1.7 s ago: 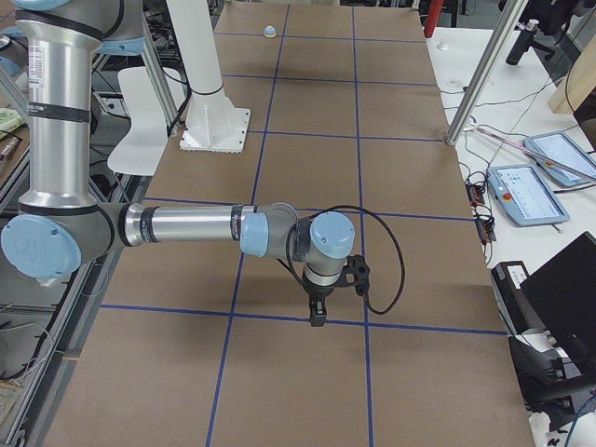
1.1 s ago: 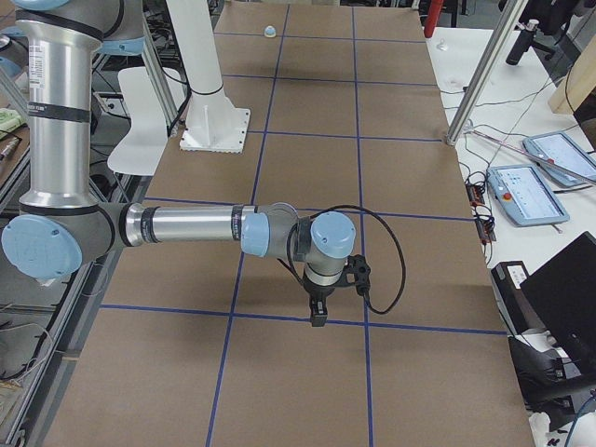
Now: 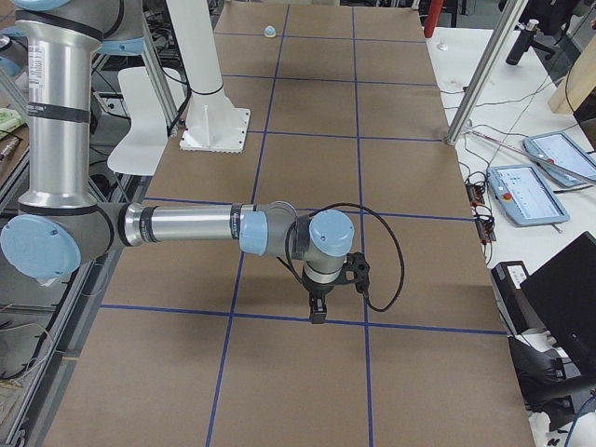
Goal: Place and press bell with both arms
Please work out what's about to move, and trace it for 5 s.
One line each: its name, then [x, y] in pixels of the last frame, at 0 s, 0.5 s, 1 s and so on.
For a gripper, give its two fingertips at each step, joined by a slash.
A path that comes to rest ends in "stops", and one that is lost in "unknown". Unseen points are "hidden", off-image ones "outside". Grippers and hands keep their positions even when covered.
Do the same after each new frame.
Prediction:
robot's left gripper: outside/[314, 6] [288, 13]/[299, 27] [275, 17]/[289, 27] [271, 17]/[286, 23] [267, 23]/[283, 24] [262, 29]/[277, 30] [259, 31]/[273, 32] [259, 31]/[273, 32] [259, 32]/[274, 32] [261, 31]/[272, 32] [260, 27]/[270, 27]
robot's right gripper: [311, 283]/[314, 316] [326, 267]/[331, 299] [349, 227]/[361, 253] [357, 206]/[372, 229] [357, 196]/[371, 218] [355, 188]/[368, 210] [357, 183]/[370, 206] stops

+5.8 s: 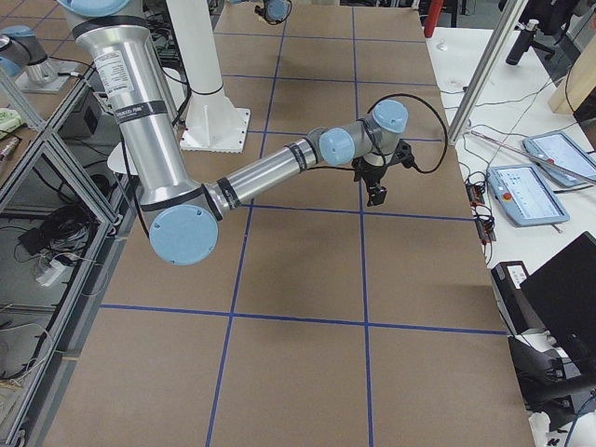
small blue and white bell: hidden [319, 29] [327, 43] [342, 67] [352, 83] hidden hidden hidden hidden hidden [354, 134]
robot's left gripper: [260, 15]/[270, 20] [296, 24]/[306, 31] [324, 32]/[333, 40] [342, 56]/[347, 65] [357, 96]/[359, 104] [365, 118]/[365, 128] [365, 124]/[365, 134] [362, 127]/[362, 137] [359, 125]/[359, 139] [369, 116]/[370, 129] [390, 93]/[390, 106]
robot's right gripper: [357, 182]/[370, 205] [358, 172]/[366, 193] [364, 168]/[366, 175] [365, 164]/[365, 164] [364, 163]/[364, 163] [363, 163]/[363, 163] [362, 156]/[362, 156] [360, 153]/[360, 153] [361, 150]/[361, 150] [362, 143]/[362, 143] [360, 125]/[360, 125]

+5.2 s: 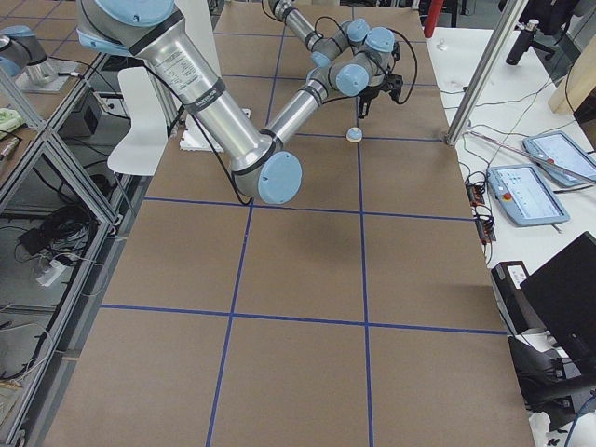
robot's left gripper: [391, 79]/[391, 92] [380, 55]/[378, 67] [373, 46]/[370, 58] [372, 45]/[369, 57] [372, 45]/[369, 57] [372, 45]/[369, 57] [371, 45]/[368, 56] [371, 45]/[368, 56] [371, 45]/[368, 56] [367, 41]/[364, 52] [365, 20]/[361, 30]
robot's right gripper: [361, 116]/[361, 116] [360, 108]/[360, 108] [357, 117]/[357, 117] [356, 124]/[356, 124] [356, 128]/[356, 128] [356, 129]/[356, 129] [355, 131]/[355, 131] [355, 132]/[355, 132] [359, 124]/[359, 124] [363, 123]/[363, 125] [371, 154]/[375, 167]

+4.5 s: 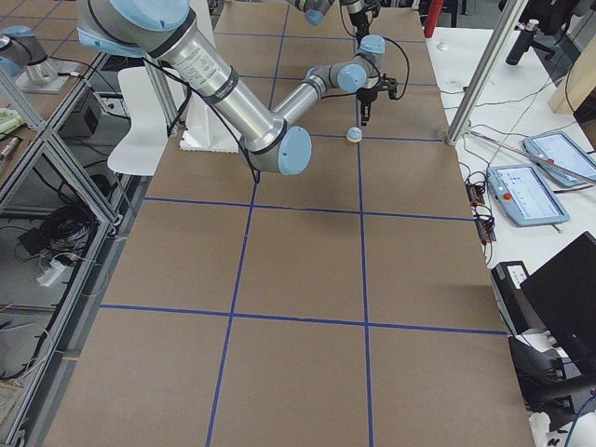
robot's left gripper: [367, 40]/[364, 51] [365, 19]/[361, 30] [357, 0]/[352, 11] outside outside outside outside outside outside outside outside
robot's right gripper: [363, 124]/[363, 126] [371, 156]/[375, 169] [366, 206]/[376, 228] [343, 257]/[352, 285] [338, 274]/[346, 304] [336, 284]/[341, 316] [335, 286]/[339, 318] stops

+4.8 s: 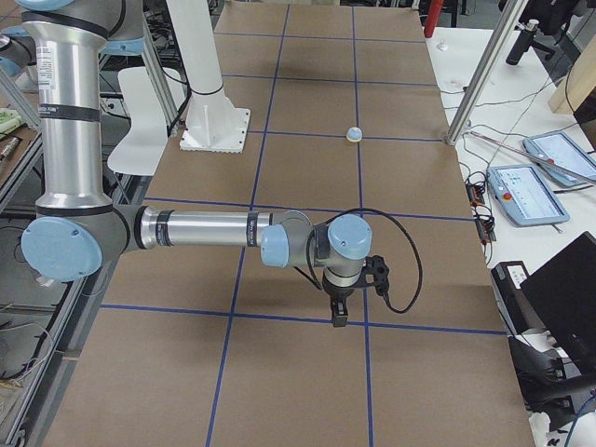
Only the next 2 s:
robot's right gripper: [332, 288]/[336, 320] [334, 289]/[337, 322] [345, 291]/[349, 324] stops

